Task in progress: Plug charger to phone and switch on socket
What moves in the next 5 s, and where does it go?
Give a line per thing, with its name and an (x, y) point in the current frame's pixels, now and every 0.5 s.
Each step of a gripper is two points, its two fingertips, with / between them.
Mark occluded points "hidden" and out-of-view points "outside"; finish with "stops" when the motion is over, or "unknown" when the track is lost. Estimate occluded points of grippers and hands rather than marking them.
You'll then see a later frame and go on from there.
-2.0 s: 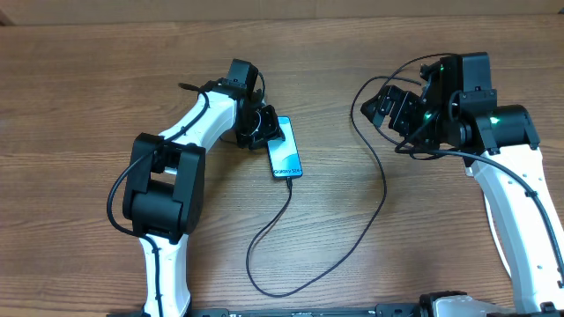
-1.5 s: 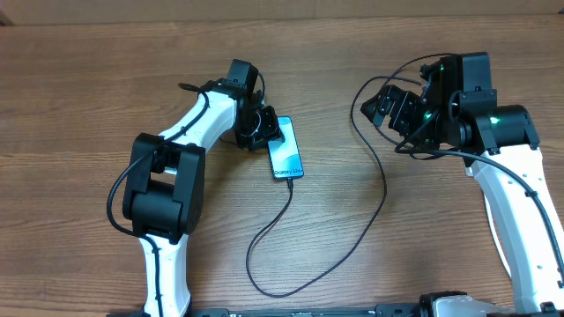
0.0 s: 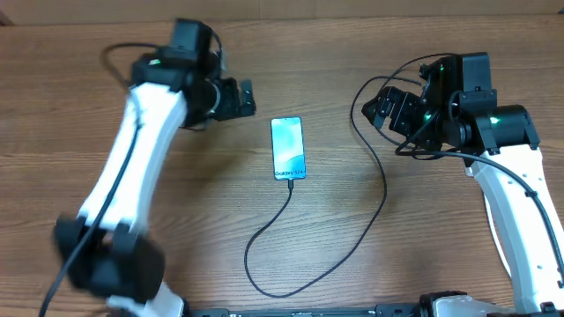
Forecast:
robot's left gripper: (210, 113)/(252, 105) (182, 105)/(232, 99) stops
robot's right gripper: (366, 112)/(404, 129) (366, 112)/(404, 129) (449, 101)/(481, 130) (472, 105)/(499, 134) (482, 105)/(514, 130) (462, 105)/(491, 129) (456, 108)/(485, 129) (454, 109)/(482, 129) (453, 112)/(481, 131) (441, 113)/(464, 134) (437, 116)/(460, 138)

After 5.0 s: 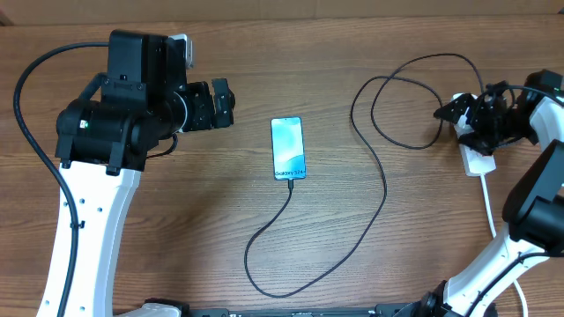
robot's left gripper: (182, 105)/(232, 99) (182, 105)/(232, 99) (182, 105)/(232, 99) (182, 105)/(232, 99) (182, 105)/(232, 99) (182, 105)/(232, 99) (182, 105)/(232, 99) (182, 105)/(232, 99) (164, 110)/(219, 106) (150, 130)/(205, 127) (156, 161)/(206, 160)
robot's right gripper: (437, 116)/(460, 138) (466, 103)/(497, 126) (504, 95)/(555, 115) (512, 107)/outside (505, 99)/(559, 118) (492, 96)/(537, 117) (483, 99)/(525, 120) stops

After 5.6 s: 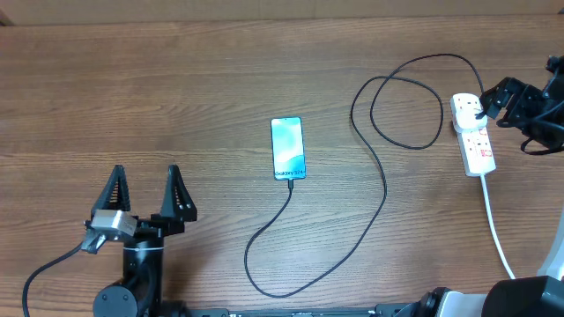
robot's left gripper: (121, 166)/(173, 165) (136, 177)/(186, 174) (146, 186)/(194, 186) stops
robot's right gripper: (483, 99)/(526, 121) (484, 99)/(526, 121) (483, 99)/(526, 121) (483, 99)/(526, 120) (483, 99)/(526, 121) (484, 99)/(526, 121) (483, 99)/(526, 121) (484, 99)/(526, 121) (483, 95)/(525, 115) (420, 64)/(469, 60) (387, 126)/(433, 112)

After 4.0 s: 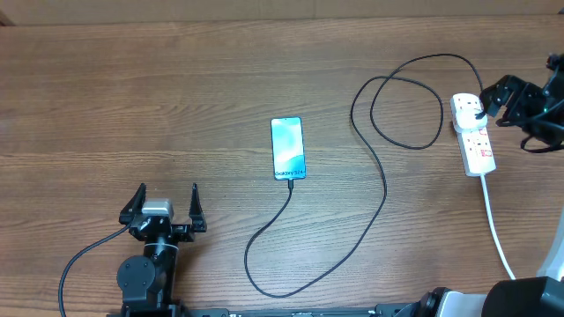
robot's right gripper: (483, 95)/(525, 115) (420, 64)/(469, 60) (387, 126)/(433, 112) (399, 156)/(449, 145) (398, 175)/(447, 165) (392, 183)/(438, 174) stops

